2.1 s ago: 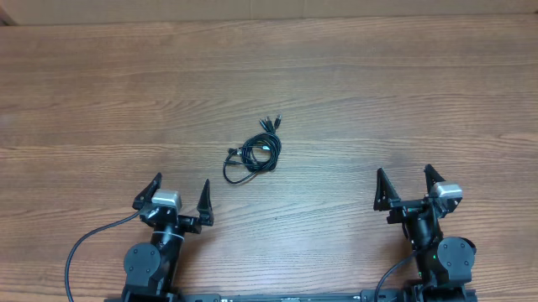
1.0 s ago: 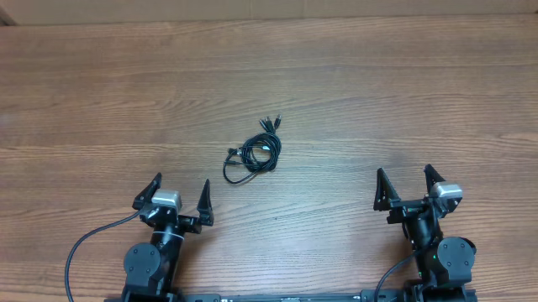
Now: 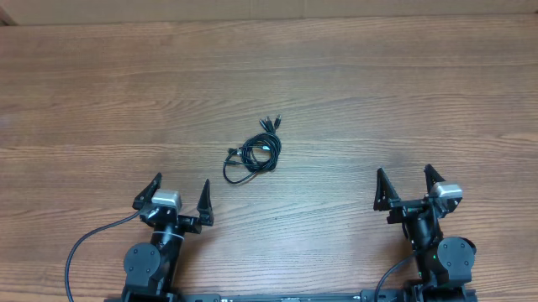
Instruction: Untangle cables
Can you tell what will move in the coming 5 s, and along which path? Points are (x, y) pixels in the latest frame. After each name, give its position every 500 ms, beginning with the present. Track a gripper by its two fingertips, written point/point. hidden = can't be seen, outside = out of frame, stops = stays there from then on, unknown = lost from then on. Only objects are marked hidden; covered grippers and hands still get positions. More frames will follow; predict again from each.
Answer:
black cable bundle: (256, 154) (256, 154) (256, 154) (256, 154) (256, 154) (256, 154) (256, 154) (256, 154) (256, 154) hidden (272, 146)
robot's left gripper: (163, 176)/(206, 181) (159, 176)/(204, 180) (158, 177)/(202, 180) (154, 174)/(199, 176) (168, 149)/(212, 154) (178, 138)/(221, 144) (198, 116)/(239, 114) (250, 147)/(279, 156) (263, 155)/(283, 163) (279, 157)/(281, 158) (283, 152)/(283, 152)

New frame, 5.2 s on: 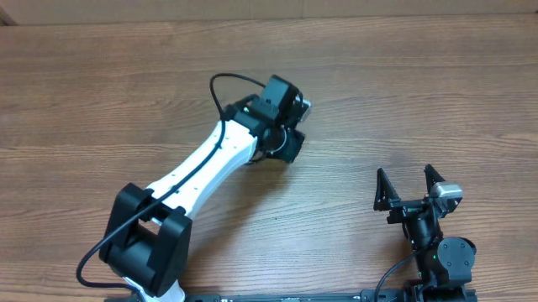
black cable bundle: (272, 146) (283, 133) (297, 136) (307, 137) (319, 139) (320, 147) (320, 155) (304, 151) (292, 156) (308, 169) (312, 169)
robot's left gripper: (291, 148)/(291, 148) (292, 131)/(292, 131) (300, 133)/(301, 133) (311, 136)/(311, 136) (324, 139)/(324, 139) (329, 144)/(329, 144) (322, 149)/(322, 150) (274, 142)/(274, 142) (277, 141)/(277, 141) (302, 157)/(302, 157) (315, 154)/(315, 154)
robot's right gripper: (382, 171)/(425, 167) (377, 176)/(416, 175) (367, 176)/(405, 176) (342, 149)/(361, 150) (336, 148)/(340, 172) (338, 153)/(339, 163) (346, 166)/(346, 167) (356, 167)/(356, 167) (346, 158)/(358, 168) (335, 169)/(349, 165) (318, 177)/(330, 170)

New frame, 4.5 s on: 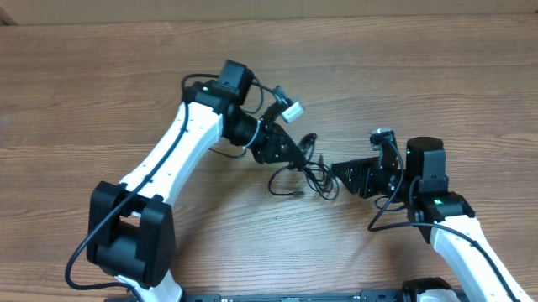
black cable bundle: (308, 169) (312, 169) (313, 169) (316, 169) (323, 167) (315, 160) (304, 144) (302, 137) stops
robot's left gripper: (302, 157)/(302, 157) (315, 154)/(315, 154) (315, 154)/(315, 154) (319, 153)/(319, 153) (314, 153)/(314, 153) (272, 144)/(272, 144) (258, 140)/(258, 140) (258, 141)/(258, 141) (267, 134)/(274, 137) (271, 118)/(279, 123) (275, 102)/(288, 106)
robot's right gripper: (335, 169)/(349, 165) (318, 177)/(330, 170) (312, 178)/(322, 169) (310, 180)/(319, 171) (323, 172)/(324, 172) (343, 166)/(343, 166) (329, 149)/(330, 149) (318, 123)/(318, 123) (319, 131)/(319, 131) (317, 133)/(317, 133) (314, 134)/(314, 134)

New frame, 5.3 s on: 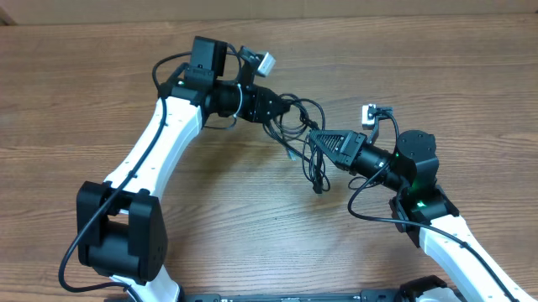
black cable bundle: (303, 138) (286, 139) (287, 149) (294, 160) (298, 163) (301, 164) (299, 164) (292, 158) (295, 160) (297, 161) (292, 162)
robot's left gripper: (284, 107)/(287, 108) (281, 110)/(281, 110) (292, 121)/(292, 121) (305, 133)/(305, 133) (308, 134)/(308, 134) (306, 133)/(306, 134) (299, 132)/(299, 132) (294, 129)/(294, 129) (299, 131)/(300, 131) (303, 133)/(303, 133) (296, 132)/(296, 132)
robot's right gripper: (313, 135)/(313, 135) (320, 132)/(332, 142) (318, 150)/(332, 149) (304, 155)/(312, 152) (306, 155)/(311, 153) (310, 158)/(310, 158) (315, 160)/(317, 159) (309, 155)/(315, 153) (309, 155)/(312, 155) (310, 155)/(310, 155) (336, 178)/(336, 178)

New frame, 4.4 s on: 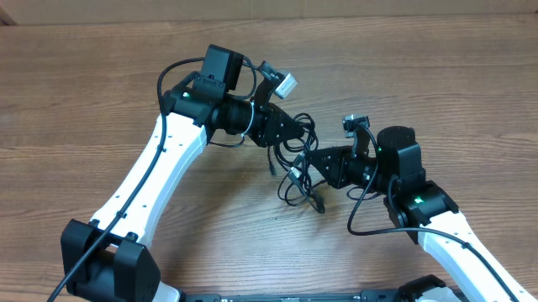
robot's right gripper: (310, 155)/(311, 155) (324, 171)/(324, 171) (324, 160)/(333, 161) (307, 165)/(311, 164) (308, 164)/(308, 164) (347, 179)/(347, 179) (312, 159)/(319, 159) (308, 164)/(311, 163) (309, 164)/(310, 164) (313, 166)/(313, 166) (357, 182)/(357, 182)

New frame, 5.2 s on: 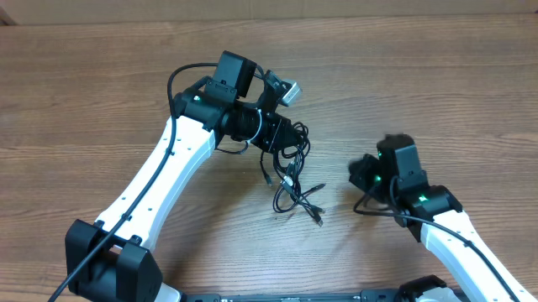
black cable bundle: (292, 170) (294, 171) (296, 171) (301, 172) (308, 173) (314, 174) (252, 189) (282, 184) (296, 182) (298, 182) (288, 180)
robot's left gripper: (299, 140)/(299, 140) (300, 141)/(301, 141) (307, 144)/(307, 144) (307, 144)/(307, 144) (295, 148)/(295, 148) (293, 151)/(294, 151) (235, 152)/(236, 152) (282, 150)/(282, 150) (294, 153)/(294, 154) (297, 155)/(297, 155) (281, 155)/(281, 155)
robot's right gripper: (349, 166)/(355, 170) (305, 167)/(312, 165) (305, 167)/(309, 166) (305, 166)/(305, 166) (332, 170)/(332, 170) (346, 174)/(346, 174) (365, 174)/(365, 174) (328, 157)/(337, 160) (322, 160)/(335, 152) (319, 155)/(324, 150) (365, 167)/(365, 167)

